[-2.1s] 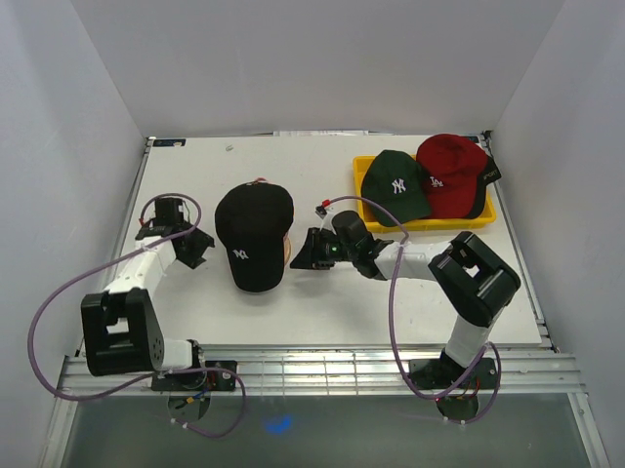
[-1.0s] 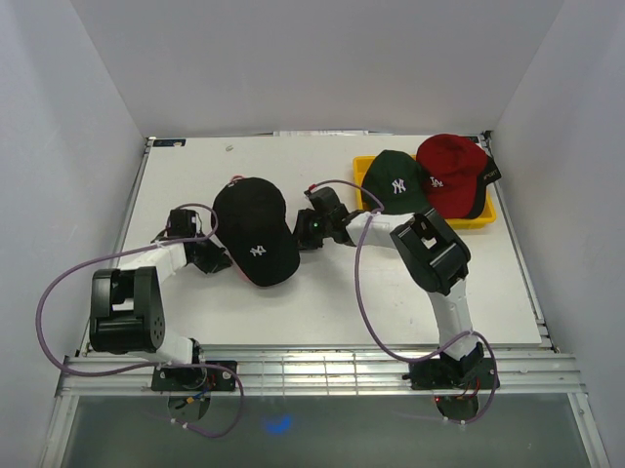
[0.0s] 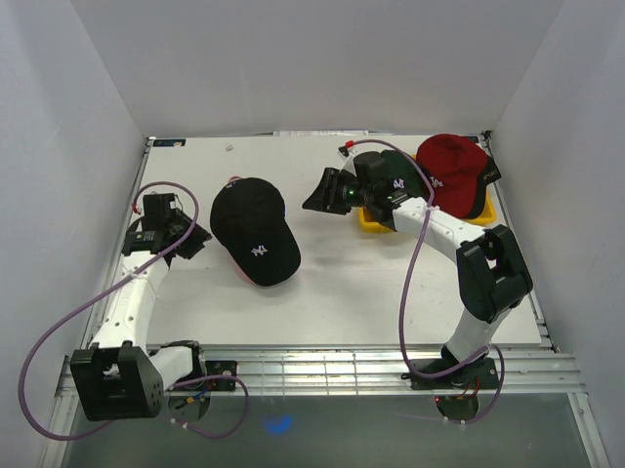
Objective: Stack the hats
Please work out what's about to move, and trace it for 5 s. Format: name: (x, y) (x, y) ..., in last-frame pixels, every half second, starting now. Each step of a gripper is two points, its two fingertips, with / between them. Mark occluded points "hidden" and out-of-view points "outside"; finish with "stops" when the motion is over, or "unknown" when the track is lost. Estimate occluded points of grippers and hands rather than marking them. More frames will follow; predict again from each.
black NY cap: (253, 230) (253, 230) (253, 230) (253, 230) (253, 230) (253, 230) (251, 228) (249, 224) (247, 221) stops
robot's left gripper: (203, 244)/(209, 236) (198, 229)/(213, 212) (200, 224)/(215, 208) (201, 223)/(217, 208) (202, 223)/(218, 208) (202, 223)/(218, 209) (201, 225)/(217, 210) (196, 217)/(212, 202) (195, 216)/(211, 201) stops
robot's right gripper: (303, 206)/(313, 208) (296, 208)/(305, 209) (299, 240)/(308, 241) (291, 255)/(299, 255) (290, 260)/(297, 260) (287, 258)/(291, 262) (284, 266)/(285, 268) (281, 260)/(281, 262) (280, 249)/(280, 250) (279, 245)/(279, 245) (274, 231)/(274, 232)

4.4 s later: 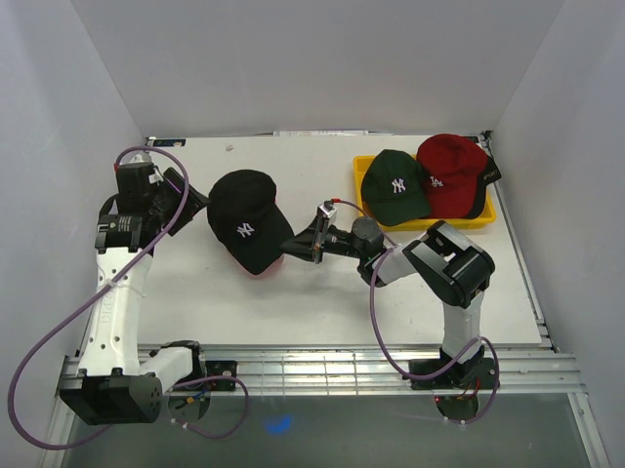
robot's left gripper: (192, 215)/(208, 200) (191, 214)/(207, 199) (191, 214)/(207, 198) (189, 214)/(205, 199) (194, 217)/(210, 202) (194, 218)/(210, 203) (192, 209)/(209, 195) (201, 194)/(221, 182) (210, 186)/(232, 177) (210, 184)/(232, 174) (208, 182)/(230, 172)
robot's right gripper: (280, 246)/(280, 246) (274, 232)/(274, 232) (274, 241)/(274, 241) (271, 255)/(271, 255) (278, 270)/(280, 274) (281, 270)/(286, 278) (287, 257)/(293, 262) (329, 214)/(342, 220) (393, 188)/(408, 202) (397, 211)/(412, 229) (393, 207)/(404, 226)

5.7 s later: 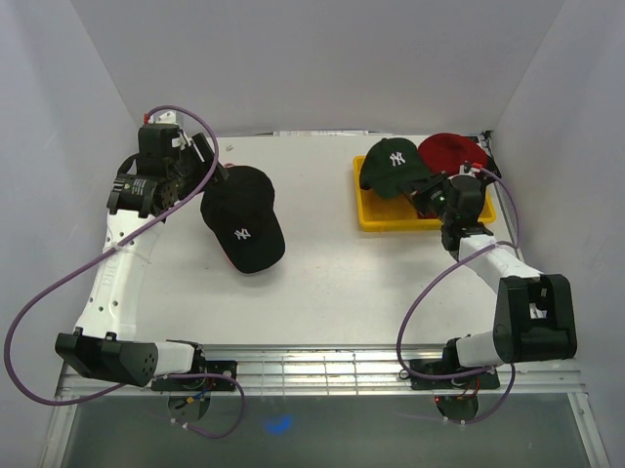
green NY cap: (394, 169) (369, 104) (274, 127) (241, 143) (238, 167) (236, 192) (238, 199) (239, 206) stops
robot's left gripper: (203, 183)/(226, 172) (199, 170)/(222, 158) (165, 155)/(189, 139) (160, 170)/(185, 154) (162, 171)/(187, 156) (166, 174)/(192, 160) (175, 177)/(201, 164) (190, 178)/(215, 168) (198, 181)/(221, 172) stops
robot's right gripper: (399, 183)/(399, 183) (371, 134)/(371, 134) (279, 160)/(279, 160) (247, 176)/(247, 176) (237, 203)/(237, 203) (243, 224)/(243, 224) (245, 232)/(245, 232) (247, 240)/(248, 240) (243, 248)/(253, 253) (263, 244)/(272, 250) (268, 232)/(273, 235)

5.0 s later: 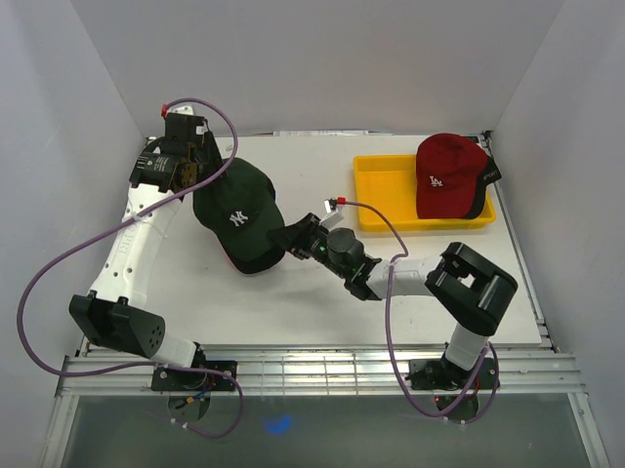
green NY cap: (236, 207) (240, 213) (247, 217) (246, 218) (249, 221) (251, 220) stops
robot's left gripper: (195, 180)/(219, 173) (196, 180)/(220, 173) (196, 180)/(220, 173) (196, 185)/(220, 179) (196, 191)/(219, 185) (191, 194)/(215, 187) (190, 197)/(214, 189) (186, 195)/(212, 187) (194, 175)/(221, 166) (213, 178)/(238, 170) (214, 179)/(239, 171)
robot's right gripper: (268, 232)/(273, 235) (272, 242)/(272, 242) (278, 249)/(279, 249) (275, 251)/(275, 252) (288, 251)/(288, 251) (290, 240)/(290, 241) (303, 247)/(310, 253) (314, 248)/(326, 254) (388, 173)/(403, 182) (453, 195)/(465, 210) (460, 201)/(472, 216)

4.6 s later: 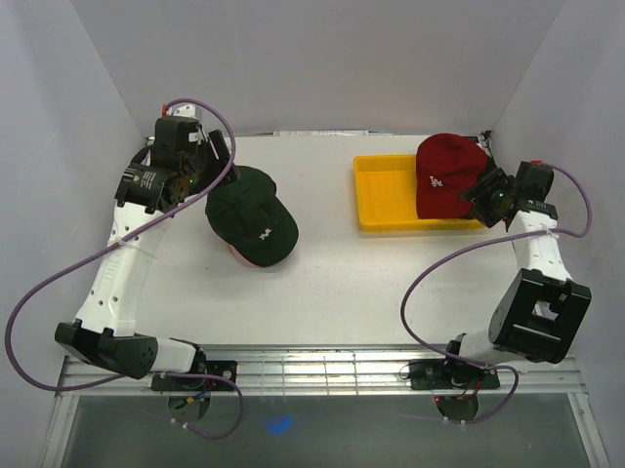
red LA cap: (450, 175) (450, 175) (448, 175) (446, 175) (442, 174) (435, 170) (431, 170) (431, 168) (431, 162) (372, 136) (288, 124)
robot's left gripper: (213, 179)/(238, 171) (214, 179)/(239, 172) (214, 180)/(239, 172) (215, 180)/(239, 173) (215, 180)/(239, 173) (215, 180)/(240, 173) (214, 180)/(239, 173) (215, 181)/(240, 174) (214, 181)/(240, 174) (213, 175)/(238, 168) (194, 119)/(221, 105)
robot's right gripper: (458, 196)/(469, 211) (459, 200)/(471, 216) (455, 196)/(466, 211) (454, 197)/(465, 213) (451, 198)/(458, 209) (441, 189)/(446, 199) (423, 195)/(429, 205) (409, 196)/(413, 204) (409, 189)/(409, 189) (398, 138)/(399, 138) (308, 138)/(308, 138)

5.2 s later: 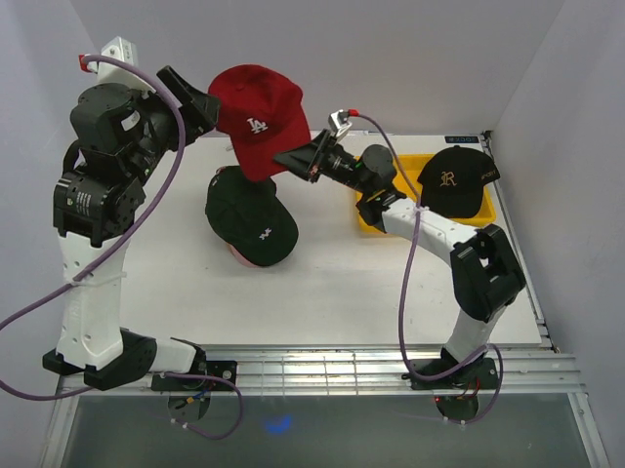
red LA cap: (260, 120) (237, 167) (240, 189) (243, 205) (245, 210) (247, 215) (248, 215) (250, 216) (251, 217) stops
robot's left gripper: (191, 113)/(218, 98) (195, 127)/(223, 113) (202, 140)/(230, 128) (206, 153)/(234, 142) (211, 163)/(239, 154) (216, 174)/(243, 167) (217, 173)/(244, 166) (220, 173)/(246, 167) stops
robot's right gripper: (273, 157)/(273, 157) (254, 202)/(254, 203) (261, 221)/(261, 222) (258, 234)/(258, 235) (263, 244)/(263, 244) (268, 247)/(268, 251) (273, 246)/(274, 249) (278, 248)/(279, 250) (280, 250)/(281, 252) (283, 252)/(283, 254) (284, 254)/(285, 255)

